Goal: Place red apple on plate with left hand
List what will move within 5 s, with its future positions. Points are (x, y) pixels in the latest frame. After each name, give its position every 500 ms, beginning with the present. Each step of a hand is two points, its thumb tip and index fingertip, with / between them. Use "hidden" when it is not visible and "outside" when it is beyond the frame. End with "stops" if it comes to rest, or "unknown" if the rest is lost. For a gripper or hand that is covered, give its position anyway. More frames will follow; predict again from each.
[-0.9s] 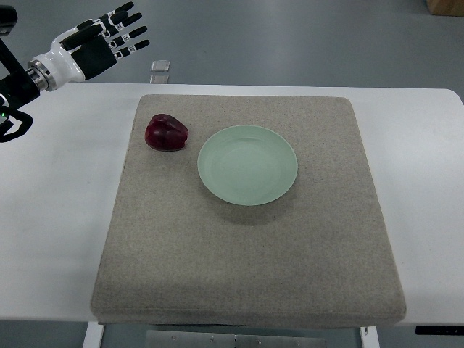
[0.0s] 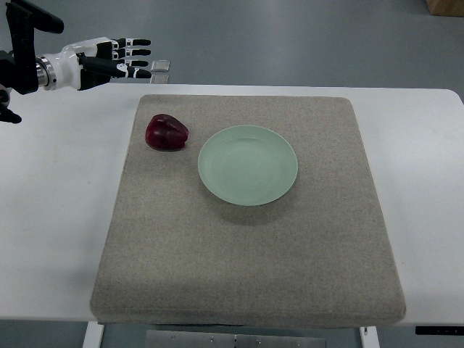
dark red apple: (167, 133) (167, 133) (167, 133) (167, 133) (167, 134) (198, 143) (230, 152) (241, 158) (247, 163) stops
black and white robot hand: (151, 75)/(150, 42) (145, 119)/(164, 76) (146, 148)/(175, 100) (159, 157)/(186, 112) (168, 156)/(187, 128) (197, 166)/(219, 138) (227, 175)/(252, 149) (222, 137)/(237, 102) (210, 87)/(211, 42) (182, 39)/(173, 7) (170, 41)/(165, 20)

